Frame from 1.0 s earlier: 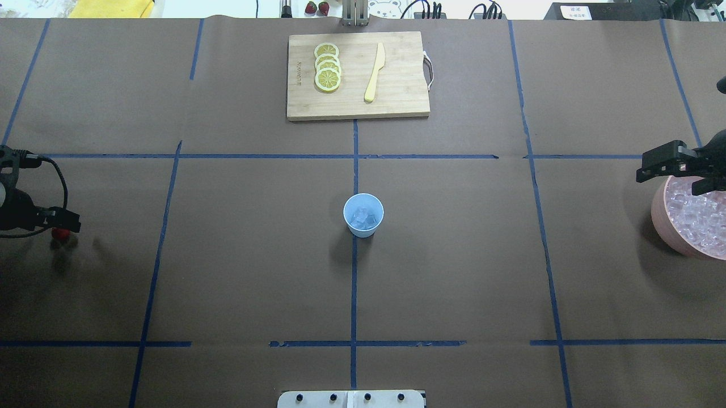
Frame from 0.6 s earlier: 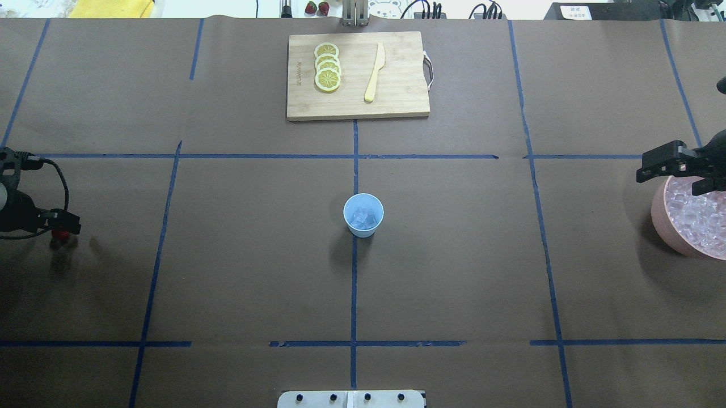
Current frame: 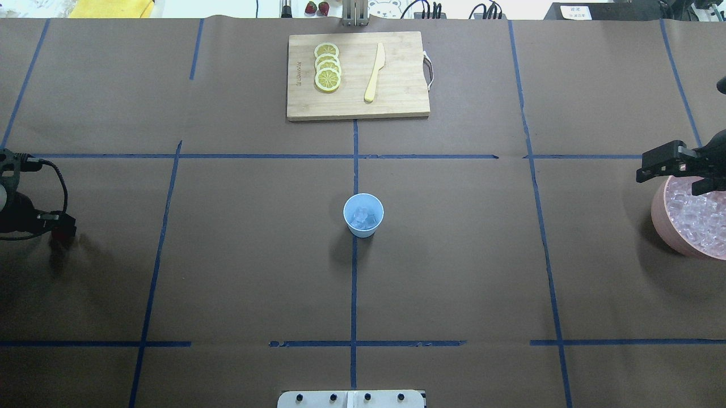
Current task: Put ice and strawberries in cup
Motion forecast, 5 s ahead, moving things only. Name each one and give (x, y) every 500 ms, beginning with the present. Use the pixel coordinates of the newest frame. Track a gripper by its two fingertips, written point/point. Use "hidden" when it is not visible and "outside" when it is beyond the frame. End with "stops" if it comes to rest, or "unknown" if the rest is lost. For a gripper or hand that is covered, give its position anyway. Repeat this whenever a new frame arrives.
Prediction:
red strawberry: (61, 235) hidden hidden (199, 195) (289, 194) (344, 199) (365, 217) (370, 225) stops
robot's left gripper: (46, 233)/(80, 234) (57, 234)/(75, 234) (100, 218)/(114, 217) (216, 196)/(229, 191) (319, 193)/(331, 186) (357, 205)/(370, 198) (358, 207)/(372, 199) (349, 209)/(377, 193) (288, 190)/(318, 172) (143, 170)/(173, 163) outside
robot's right gripper: (639, 177)/(690, 189) (638, 177)/(690, 189) (640, 176)/(692, 187) (646, 172)/(697, 185) (649, 170)/(701, 184) (649, 170)/(700, 184) (649, 170)/(700, 184) (649, 170)/(701, 184) (669, 166)/(721, 177) outside outside

